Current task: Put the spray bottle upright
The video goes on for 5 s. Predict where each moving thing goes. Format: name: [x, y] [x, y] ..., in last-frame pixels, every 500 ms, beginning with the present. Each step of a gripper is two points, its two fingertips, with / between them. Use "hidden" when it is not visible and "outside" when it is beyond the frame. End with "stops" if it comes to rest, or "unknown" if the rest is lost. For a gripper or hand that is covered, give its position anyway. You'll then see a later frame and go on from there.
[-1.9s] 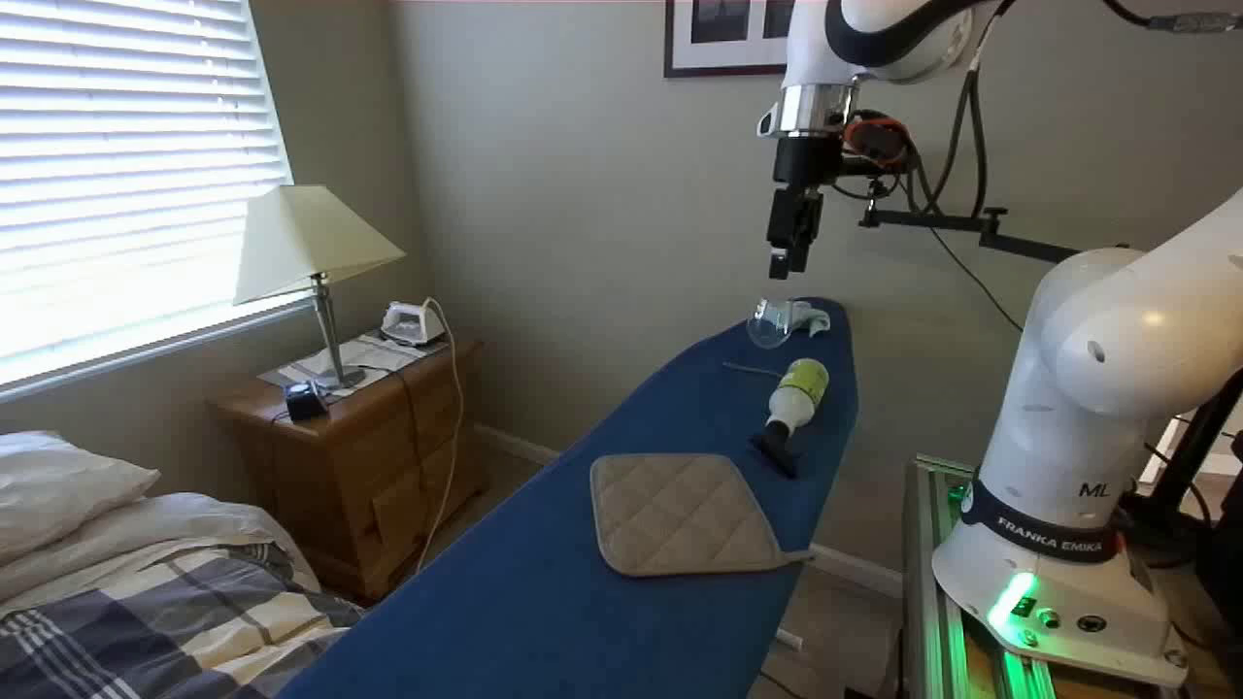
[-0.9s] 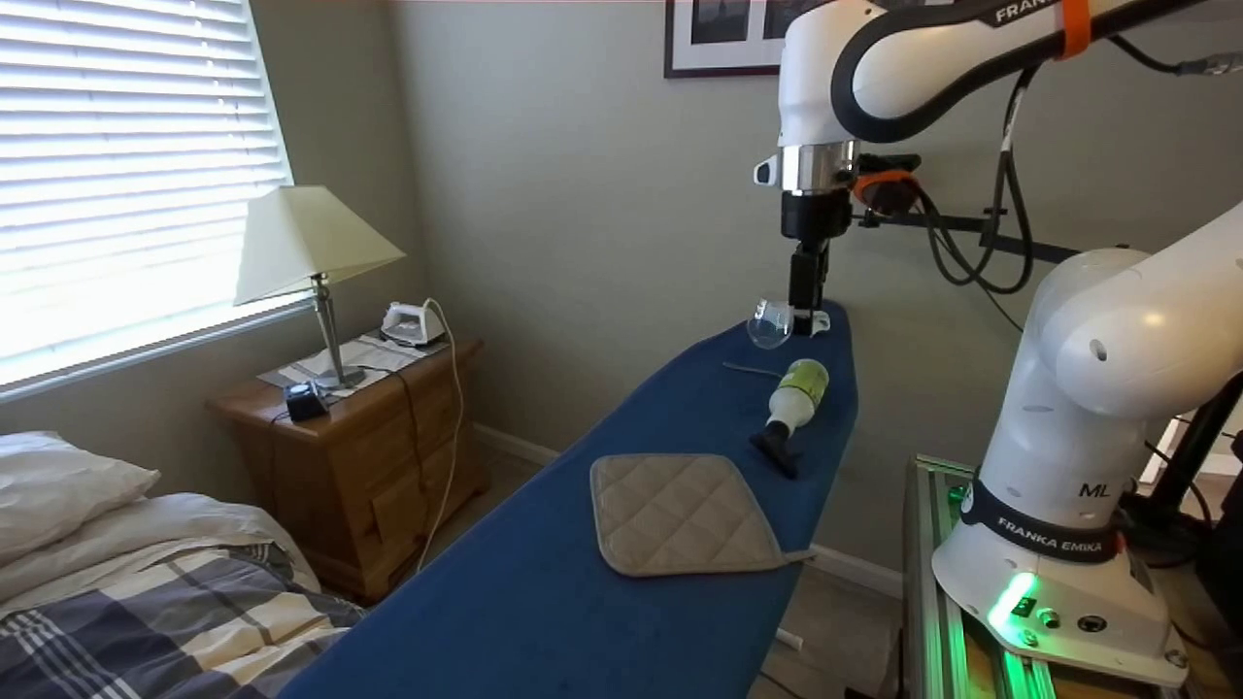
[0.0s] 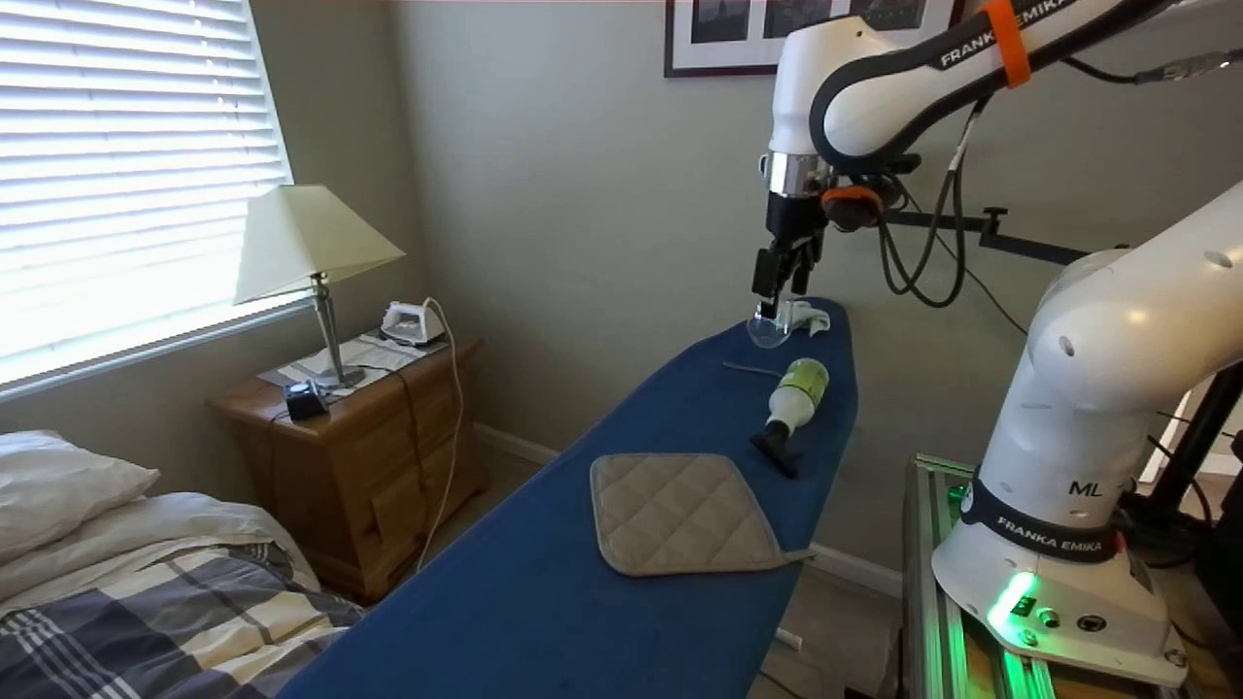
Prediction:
green and white spray bottle: [792, 410] [792, 410] [792, 410] [792, 410] [792, 410] [792, 410] [792, 410] [792, 410] [790, 410] [782, 409] [768, 406]
gripper: [798, 293]/[769, 315] [830, 318]/[786, 339] [841, 344]/[792, 363] [834, 345]/[786, 362] [830, 364]/[776, 375] [838, 377]/[780, 387] [839, 404]/[778, 413] [821, 420]/[761, 425] [804, 435]/[768, 437] [792, 440]/[763, 440] [775, 439]/[746, 437]

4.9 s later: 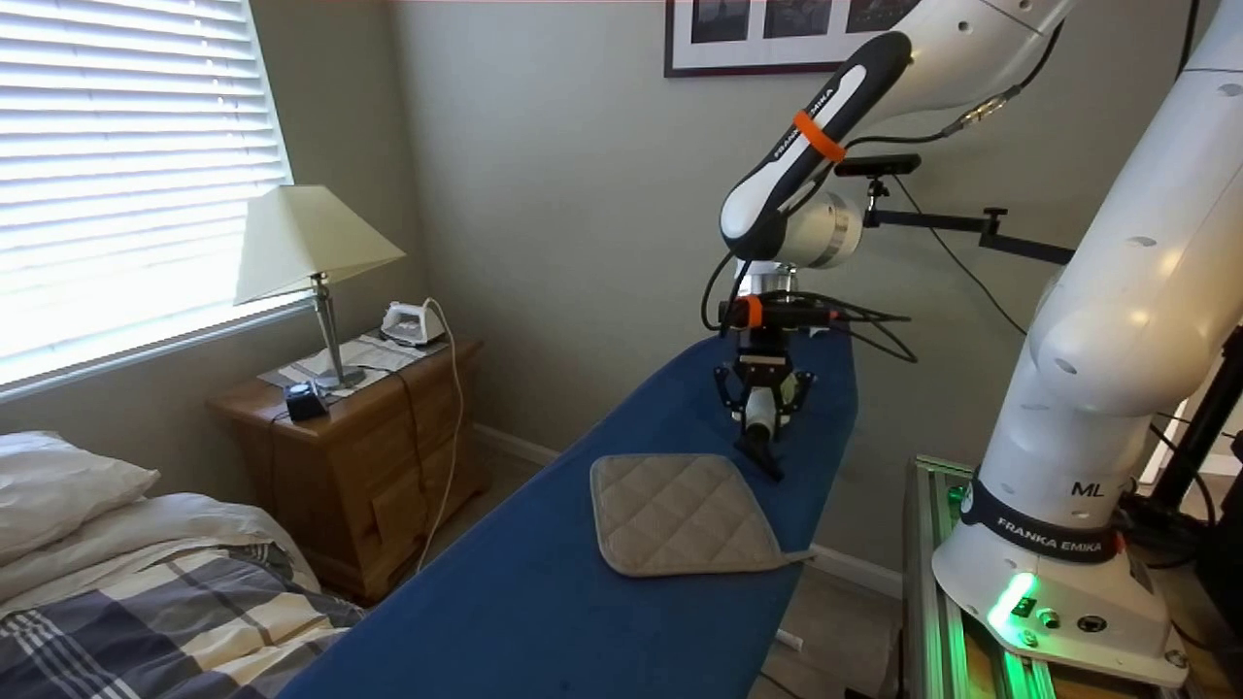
green and white spray bottle: [769, 408] [756, 397] [739, 382] [731, 377] [736, 378] [741, 378] [745, 378] stops
gripper: [776, 440]/[747, 438] [766, 422]/[735, 419] [741, 387]/[711, 381] [731, 358]/[703, 352] [738, 332]/[710, 326] [750, 323]/[706, 311] [757, 322]/[702, 308] [762, 322]/[704, 310] [766, 321]/[705, 314] [778, 312]/[717, 312] [776, 305]/[714, 307]

